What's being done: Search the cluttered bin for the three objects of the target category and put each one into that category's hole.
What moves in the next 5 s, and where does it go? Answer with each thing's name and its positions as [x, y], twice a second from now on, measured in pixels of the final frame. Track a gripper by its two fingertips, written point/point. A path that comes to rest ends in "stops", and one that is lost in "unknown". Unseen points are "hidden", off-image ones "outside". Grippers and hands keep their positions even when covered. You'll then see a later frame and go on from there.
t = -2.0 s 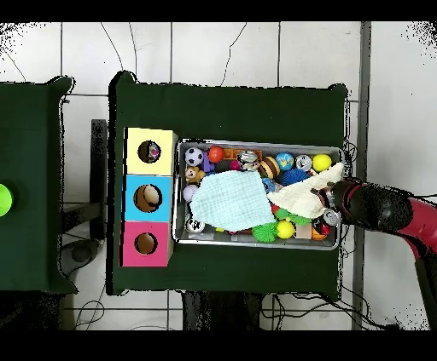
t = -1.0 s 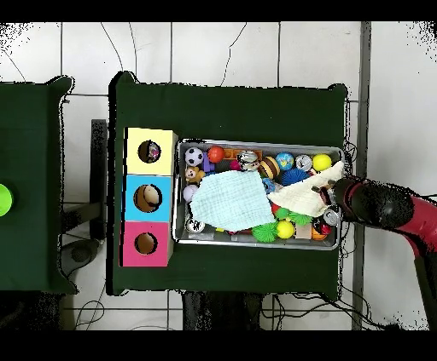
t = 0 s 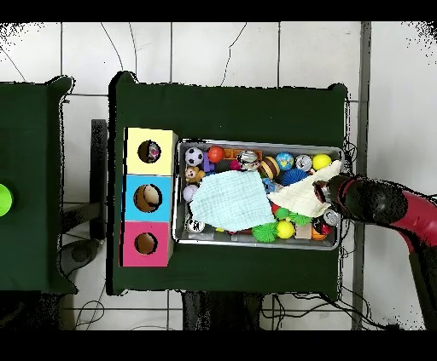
cream cloth: [307, 192] [307, 192] [306, 192] [305, 190] [303, 187] [303, 186] [302, 186] [302, 190] [296, 195] [279, 204] [250, 217]
crumpled multicolored paper ball: hidden hidden hidden hidden hidden hidden hidden hidden hidden [302, 200] [283, 202]
gripper: [317, 181]/[317, 181] [310, 183]/[322, 177] [309, 183]/[320, 178] [301, 177]/[312, 172] [296, 175]/[306, 170] [300, 173]/[300, 173] [299, 173]/[299, 173] [299, 179]/[299, 179] [283, 193]/[283, 193] [254, 210]/[254, 210] [224, 219]/[224, 219]

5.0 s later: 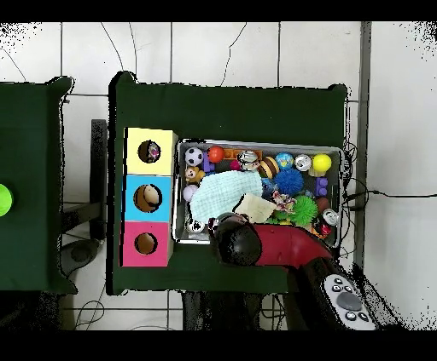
cream cloth: [250, 217] [236, 223] [233, 226] [234, 227] [236, 227] [249, 232] [252, 234] stops
crumpled multicolored paper ball: [283, 202] [290, 192] [291, 193] [291, 193] [291, 193] [291, 193] [291, 193] [291, 193] [291, 193] hidden [291, 193]
gripper: [227, 218]/[227, 218] [214, 230]/[214, 230] [214, 231]/[214, 231] [209, 226]/[222, 226] [215, 227]/[228, 228] [242, 233]/[255, 237] [250, 235]/[262, 238] [247, 229]/[260, 232] [255, 201]/[269, 203] [273, 171]/[287, 173] [283, 173]/[297, 175]

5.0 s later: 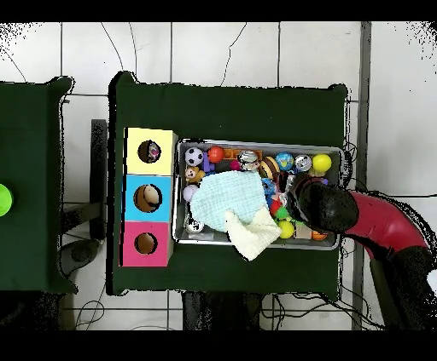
gripper: [283, 173]/[297, 175] [284, 179]/[296, 181] [276, 183]/[288, 184] [274, 181]/[286, 182] [270, 178]/[282, 179] [279, 180]/[291, 181] [284, 185]/[296, 186] [281, 183]/[293, 184] [275, 181]/[286, 182] [274, 181]/[286, 182] [276, 184]/[288, 185]

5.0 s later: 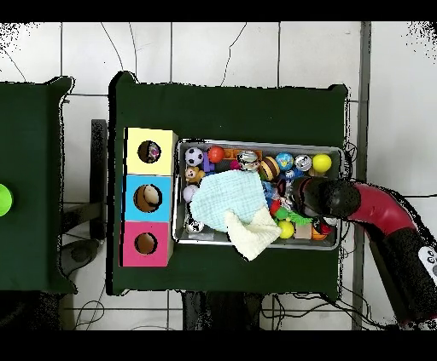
crumpled multicolored paper ball: [286, 193] [290, 197] [295, 199] [294, 200] [294, 200] [299, 197] [279, 192] [251, 196] [223, 203] [202, 204] hidden
gripper: [279, 187]/[291, 188] [290, 193]/[302, 195] [298, 196]/[298, 196] [297, 197]/[297, 197] [301, 196]/[301, 196] [298, 190]/[298, 190] [270, 185]/[270, 185] [244, 195]/[244, 195] [220, 204]/[220, 204] [199, 209]/[199, 209] [183, 203]/[183, 203]

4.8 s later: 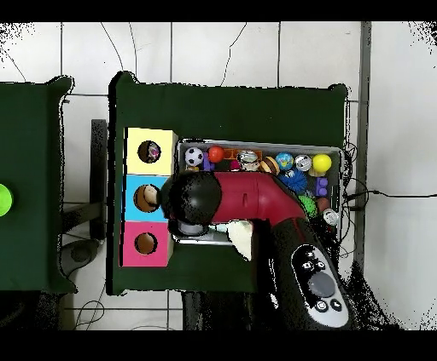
crumpled multicolored paper ball: hidden hidden hidden [162, 160] [153, 159] [149, 157] [150, 154] [152, 151] [151, 151] hidden hidden
gripper: [190, 210]/[190, 210] [180, 194]/[180, 194] [177, 165]/[177, 165] [166, 149]/[166, 149] [150, 146]/[150, 146] [144, 146]/[144, 146] [149, 137]/[149, 137] [160, 127]/[160, 127] [161, 121]/[173, 126] [160, 122]/[174, 128] [157, 127]/[171, 133]

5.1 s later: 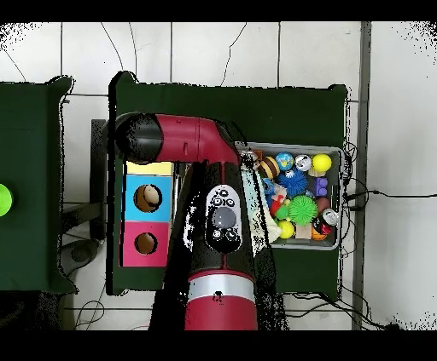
gripper: [155, 128]/[169, 134] [159, 129]/[159, 129] [157, 130]/[157, 130] [156, 135]/[156, 135] [161, 147]/[161, 147] stops

